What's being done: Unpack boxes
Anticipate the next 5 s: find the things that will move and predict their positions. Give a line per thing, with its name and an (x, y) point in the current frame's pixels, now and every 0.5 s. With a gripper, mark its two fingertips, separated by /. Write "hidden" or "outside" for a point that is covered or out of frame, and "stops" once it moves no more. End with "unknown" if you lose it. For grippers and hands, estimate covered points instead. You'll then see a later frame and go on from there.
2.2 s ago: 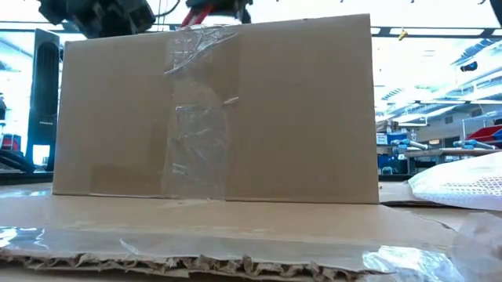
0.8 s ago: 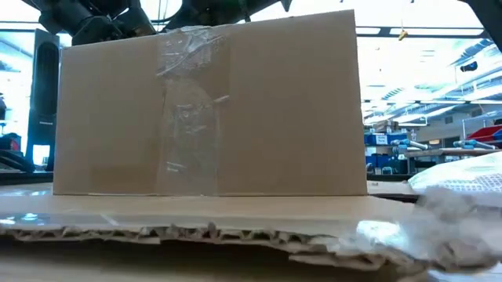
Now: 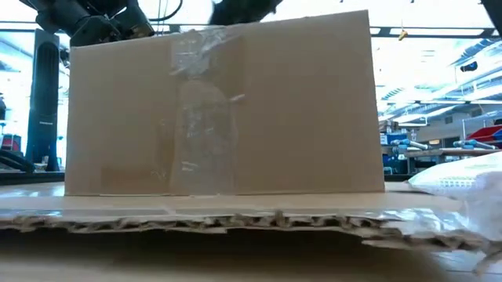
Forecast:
brown cardboard box: (226, 130) (234, 137) (234, 137) (234, 137) (234, 137) (234, 137) (234, 137) (234, 137) (242, 137) (250, 137) (254, 138)
left gripper: (129, 82)/(118, 85) (171, 51)/(157, 56) (179, 12)/(161, 11) (180, 28)/(180, 39) (159, 53)/(153, 60) (137, 78)/(125, 81) (139, 78)/(128, 81) (141, 77)/(130, 80) (157, 62)/(145, 66) (172, 47)/(160, 52) (189, 38)/(173, 39)
right gripper: (206, 33)/(216, 38) outside (369, 70)/(384, 81) (353, 125)/(369, 129) (341, 106)/(357, 114) (329, 86)/(345, 98) (338, 73)/(349, 87) (344, 63)/(351, 79) (319, 47)/(329, 62) (295, 30)/(306, 44) (283, 24)/(298, 37)

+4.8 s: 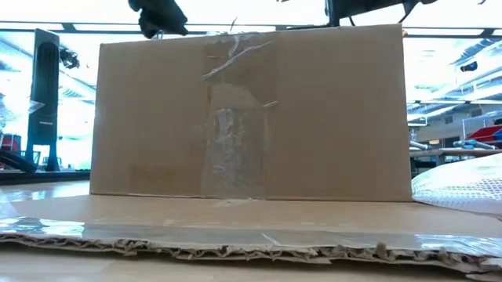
brown cardboard box: (253, 137) (256, 139) (265, 137) (266, 129) (263, 125) (266, 129) (291, 126) (298, 119) stops
white mesh bag: (468, 183) (474, 182) (485, 180) (494, 174) (497, 171) (496, 175) (483, 178) (474, 177) stops
left gripper: (187, 33)/(174, 33) (191, 46)/(170, 47) outside outside outside outside outside outside outside (192, 20)/(180, 27) (199, 68)/(186, 78)
right gripper: (282, 28)/(296, 39) (283, 17)/(300, 35) outside outside outside outside outside outside outside outside outside

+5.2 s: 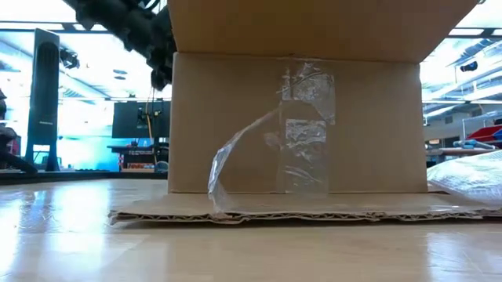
brown cardboard box: (300, 118) (300, 118) (297, 117) (299, 118) (297, 118) (299, 118) (301, 118) (295, 118) (275, 119) (262, 119) (259, 119)
white mesh bag: (473, 177) (473, 177) (473, 177) (475, 177) (475, 177) (476, 177) (477, 178) (475, 178) (470, 178) (465, 179) (463, 180)
left gripper: (202, 88)/(188, 98) (184, 82)/(177, 86) (188, 106)/(179, 111) (173, 12)/(163, 17) outside outside outside outside outside outside outside
right gripper: outside outside outside outside outside outside outside outside (369, 88)/(373, 106) (362, 86)/(368, 104) (358, 81)/(363, 99)

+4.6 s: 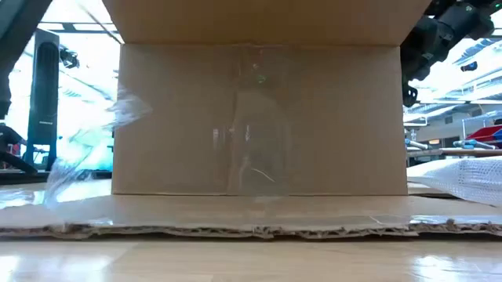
brown cardboard box: (260, 119) (258, 119) (258, 119) (260, 119) (262, 118) (262, 117) (223, 95) (268, 63) (294, 59) (260, 129) (246, 201)
white mesh bag: (464, 179) (463, 180) (463, 180) (463, 180) (465, 180) (465, 179) (457, 171) (454, 175) (453, 180) stops
left gripper: outside outside outside outside outside outside outside outside (199, 52)/(192, 58) (114, 85)/(104, 89) (56, 77)/(43, 77)
right gripper: (361, 86)/(367, 103) (357, 80)/(362, 98) (357, 81)/(362, 99) (358, 81)/(364, 99) (362, 82)/(367, 100) (364, 83)/(369, 102) (349, 57)/(349, 79) outside outside outside (230, 132)/(237, 144)

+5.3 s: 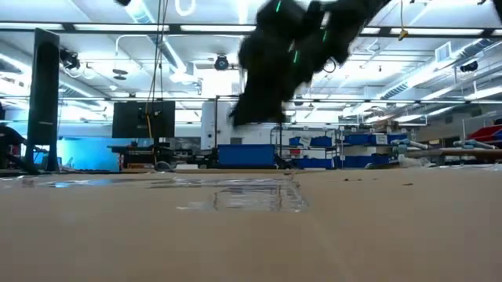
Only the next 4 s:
left gripper: outside (148, 8)/(126, 26) (149, 40)/(105, 67) (156, 50)/(116, 86) (141, 74)/(105, 114) (130, 70)/(102, 107) (131, 61)/(102, 103) stops
right gripper: (228, 119)/(235, 129) (298, 19)/(311, 32) (358, 17)/(395, 61) (383, 53)/(416, 98) (392, 76)/(421, 123) stops

